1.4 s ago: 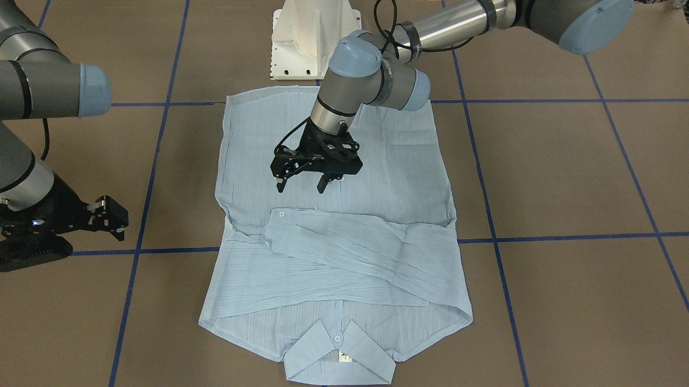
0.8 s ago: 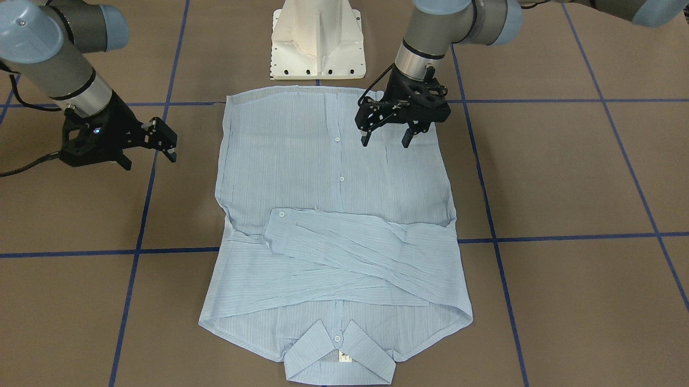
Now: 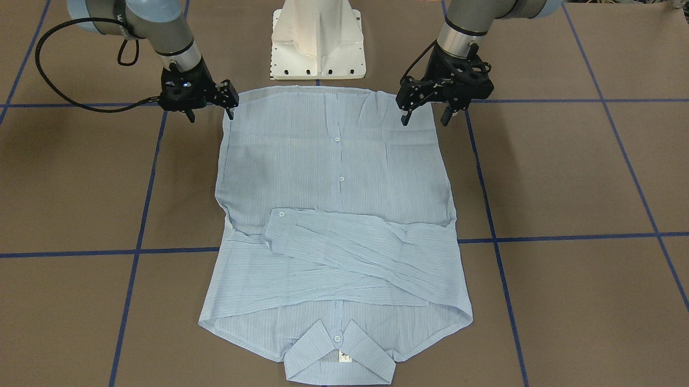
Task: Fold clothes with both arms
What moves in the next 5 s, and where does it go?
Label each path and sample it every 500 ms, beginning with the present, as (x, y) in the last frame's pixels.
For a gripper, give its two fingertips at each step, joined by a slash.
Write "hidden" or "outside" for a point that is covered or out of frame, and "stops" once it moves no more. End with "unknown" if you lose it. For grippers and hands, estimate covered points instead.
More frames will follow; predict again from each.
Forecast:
robot's right gripper: (233, 116)/(197, 118) (240, 108)/(206, 110) (236, 106)/(206, 107) (234, 104)/(210, 105) (231, 104)/(218, 104) (233, 101)/(222, 102) (233, 101)/(224, 101) (232, 101)/(223, 102) (230, 102)/(225, 102) (230, 103)/(230, 103) (235, 104)/(235, 104)

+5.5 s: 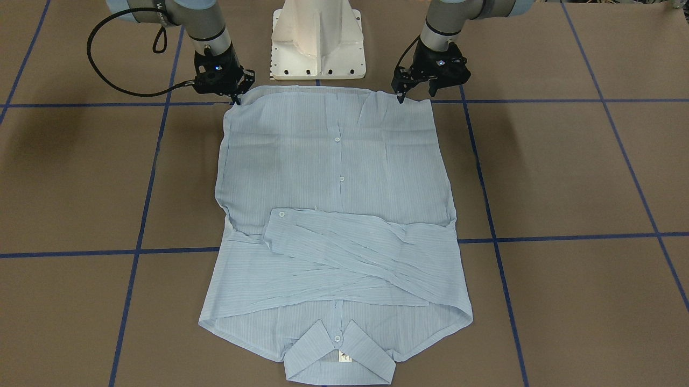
light blue collared shirt: (337, 230) (337, 230) (337, 230) (337, 230) (337, 230) (337, 230) (337, 230) (337, 230) (337, 234) (337, 240) (337, 246)
robot's left gripper: (429, 97)/(400, 102) (433, 94)/(407, 100) (434, 98)/(410, 104) (433, 101)/(413, 107) (432, 104)/(416, 109) (430, 107)/(419, 110) (425, 107)/(423, 108) (425, 108)/(425, 108) (435, 116)/(435, 116) (459, 127)/(458, 127) (462, 127)/(462, 128)
robot's right gripper: (237, 104)/(237, 104) (238, 104)/(238, 104) (238, 105)/(238, 105) (237, 106)/(237, 106) (236, 107)/(236, 107) (235, 108)/(235, 108) (234, 109)/(234, 109) (233, 111)/(233, 111) (228, 116)/(228, 116) (217, 124)/(217, 124) (212, 128)/(212, 128)

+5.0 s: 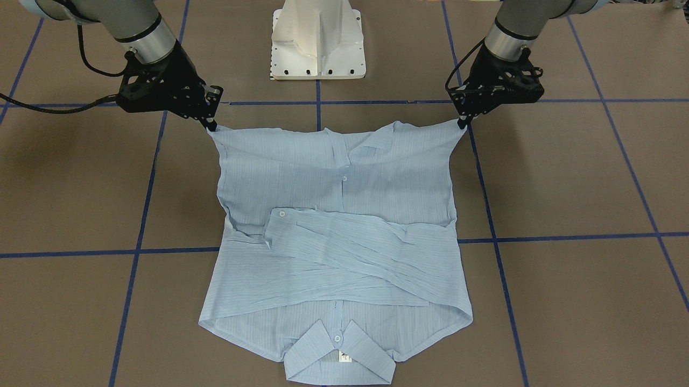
light blue collared shirt: (337, 246) (337, 258) (338, 271) (338, 280) (337, 281) (336, 281) (336, 282) (336, 282) (336, 282) (336, 282) (323, 266)
robot's left gripper: (461, 128)/(461, 128) (469, 147)/(468, 147) (486, 216)/(486, 216) (479, 259)/(478, 259) (474, 280)/(473, 280) (478, 284)/(469, 286) (505, 283)/(470, 290) (504, 281)/(469, 288) stops
robot's right gripper: (213, 130)/(213, 130) (209, 157)/(209, 157) (200, 218)/(199, 218) (209, 269)/(209, 269) (193, 287)/(193, 287) (200, 289)/(194, 287) (222, 273)/(183, 269) (234, 223)/(197, 221) (238, 212)/(205, 211) (226, 212)/(215, 212) (217, 205)/(217, 205)

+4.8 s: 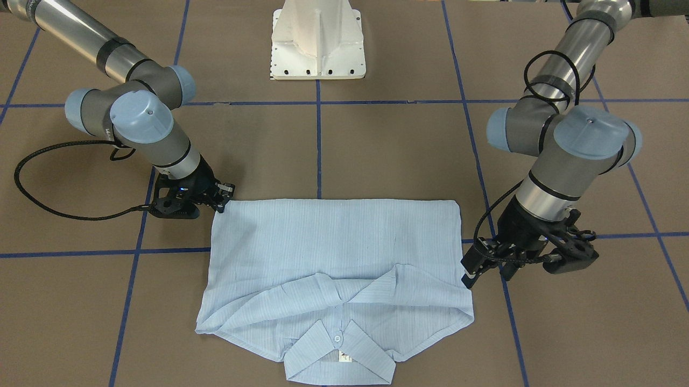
light blue collared shirt: (336, 282) (307, 247) (279, 213) (250, 179) (249, 170) (248, 162) stops
robot's left gripper: (502, 278)/(466, 285) (501, 277)/(465, 283) (501, 276)/(466, 282) (495, 271)/(460, 276) (485, 258)/(450, 260) (437, 203)/(405, 205) (385, 167)/(357, 173) (378, 165)/(354, 170) (374, 166)/(353, 171) (373, 168)/(353, 172) (361, 169)/(360, 170)
robot's right gripper: (220, 210)/(220, 210) (200, 187)/(199, 187) (170, 124)/(170, 124) (197, 53)/(197, 53) (221, 36)/(205, 43) (222, 76)/(187, 89) (206, 99)/(169, 111) stops

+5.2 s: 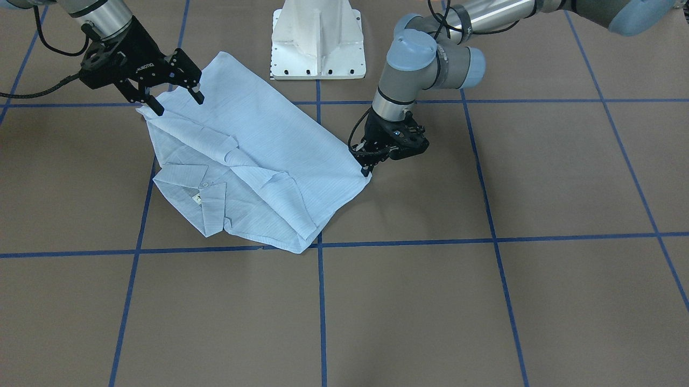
light blue collared shirt: (248, 161) (273, 185) (298, 208) (317, 225) stops
robot's left gripper: (365, 175)/(364, 175) (399, 236)/(399, 236) (393, 313)/(393, 313) (411, 322)/(387, 326) (454, 285)/(417, 288) (467, 235)/(428, 237) (471, 226)/(432, 229) stops
robot's right gripper: (201, 103)/(164, 114) (200, 104)/(163, 115) (199, 106)/(162, 116) (201, 111)/(164, 121) (226, 128)/(187, 136) (285, 127)/(247, 134) (293, 133)/(260, 141) (290, 139)/(258, 147) (288, 139)/(256, 147) (282, 143)/(250, 152) (247, 153)/(212, 161)

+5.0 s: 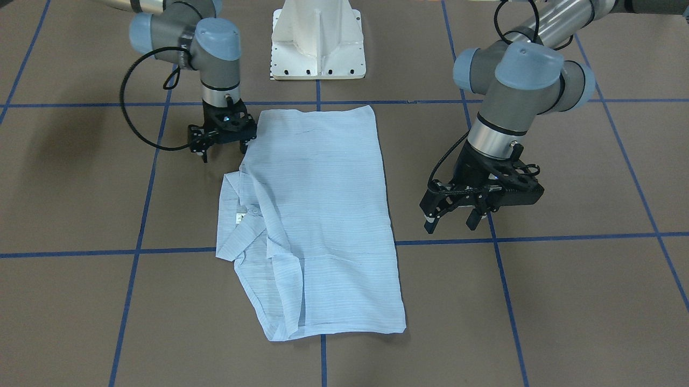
robot's left gripper: (468, 229)/(429, 232) (468, 229)/(429, 231) (463, 224)/(425, 227) (416, 178)/(384, 183) (391, 128)/(363, 135) (380, 112)/(356, 120) (377, 112)/(355, 119) (372, 116)/(360, 120) (366, 118)/(366, 118) stops
robot's right gripper: (240, 153)/(205, 161) (208, 157)/(169, 166) (250, 169)/(211, 181) (260, 147)/(220, 156) (269, 131)/(229, 137) (269, 126)/(230, 132) (267, 125)/(228, 131) (266, 125)/(227, 131) (266, 123)/(228, 128) (285, 107)/(251, 105) (288, 111)/(258, 102)

